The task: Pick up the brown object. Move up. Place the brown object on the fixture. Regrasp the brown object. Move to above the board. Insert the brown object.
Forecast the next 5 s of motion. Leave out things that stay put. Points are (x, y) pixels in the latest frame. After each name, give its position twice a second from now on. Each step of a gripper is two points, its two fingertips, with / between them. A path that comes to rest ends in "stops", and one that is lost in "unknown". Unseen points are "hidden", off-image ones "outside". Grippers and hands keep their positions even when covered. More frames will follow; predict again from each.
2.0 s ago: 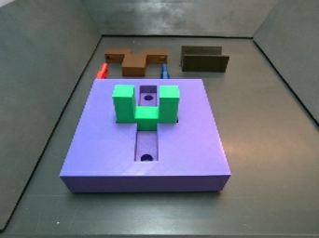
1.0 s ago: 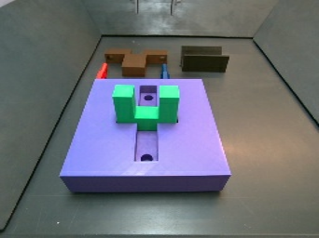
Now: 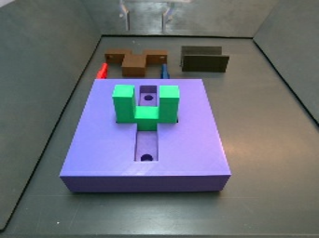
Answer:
gripper: (162, 31)/(129, 29) (156, 51)/(124, 50) (152, 59)/(121, 59) (152, 64)/(121, 63) (151, 70)/(121, 71) (151, 71)/(121, 71) (150, 72)/(120, 72) (142, 72)/(128, 72) (142, 72)/(128, 72) (143, 72)/(129, 72) (142, 68)/(128, 68)

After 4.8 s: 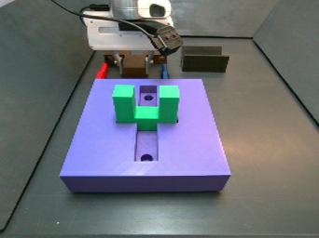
brown T-shaped block: (135, 62) (134, 45) (139, 34) (159, 15) (175, 17) (186, 25) (191, 32) (197, 40) (202, 48) (201, 50) (201, 50)
gripper: (141, 73)/(128, 73) (140, 56)/(126, 56) (145, 43)/(131, 43) (165, 20)/(150, 20) (182, 19)/(166, 20) (194, 23)/(178, 23) (202, 33)/(187, 33) (204, 45)/(190, 45) (212, 47)/(197, 48) (211, 49)/(197, 49) (221, 36)/(188, 35)

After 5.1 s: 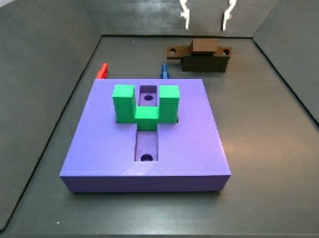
gripper: (222, 31)/(188, 31) (228, 16)/(192, 15) (232, 17)/(196, 16) (232, 15)/(197, 15) (227, 20)/(193, 21) (224, 26)/(191, 29) (222, 33)/(190, 36) (219, 40)/(188, 43) (216, 48)/(185, 51) (219, 50)/(188, 52) (219, 48)/(189, 49)

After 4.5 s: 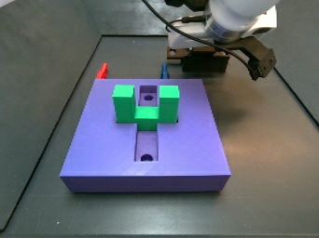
brown T-shaped block: (201, 50) (201, 50) (201, 50) (201, 50) (201, 49) (202, 50) (204, 44) hidden hidden hidden hidden
gripper: (219, 50)/(188, 52) (219, 48)/(189, 49) (217, 49)/(187, 51) (210, 48)/(196, 49) (209, 48)/(195, 48) (211, 49)/(197, 50) (217, 26)/(202, 26) outside outside outside outside

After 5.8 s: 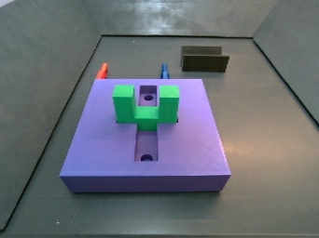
brown T-shaped block: hidden hidden (178, 8) (175, 37) (165, 55) (153, 70) (142, 86) (143, 94) (145, 99) (141, 105) (143, 109)
gripper: outside outside outside (179, 14)/(166, 5) (169, 37)/(168, 26) (152, 57)/(153, 44) (140, 70)/(143, 57) (142, 75)/(142, 62) (147, 81)/(147, 68) (141, 86)/(143, 73) (142, 94)/(143, 81)

